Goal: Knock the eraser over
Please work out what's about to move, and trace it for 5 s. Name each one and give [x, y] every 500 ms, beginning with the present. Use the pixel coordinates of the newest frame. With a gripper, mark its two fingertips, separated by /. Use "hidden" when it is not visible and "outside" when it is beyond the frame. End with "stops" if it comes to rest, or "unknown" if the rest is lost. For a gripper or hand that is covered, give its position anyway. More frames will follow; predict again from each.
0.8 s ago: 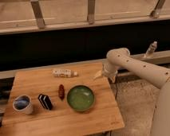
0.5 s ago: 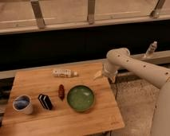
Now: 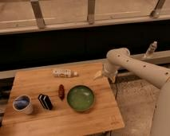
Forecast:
robot's right gripper: [94, 81]/[110, 82] [94, 81]/[110, 82] [96, 81]/[108, 82] [101, 81]/[103, 82] [97, 84]/[98, 84] [82, 90]/[83, 90] [82, 90]/[83, 90] [80, 87]/[81, 87] [72, 89]/[73, 88] [59, 103]/[60, 102] [50, 110]/[51, 109]

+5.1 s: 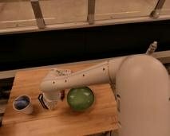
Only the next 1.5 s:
black eraser with white stripes: [45, 102] [46, 102] [47, 100] [52, 97]
small reddish-brown bottle: [61, 92] [61, 92] [62, 91] [67, 87]
robot's right gripper: [50, 110]/[51, 109] [49, 111]/[50, 111] [48, 104]/[49, 103] [52, 91]/[53, 90]

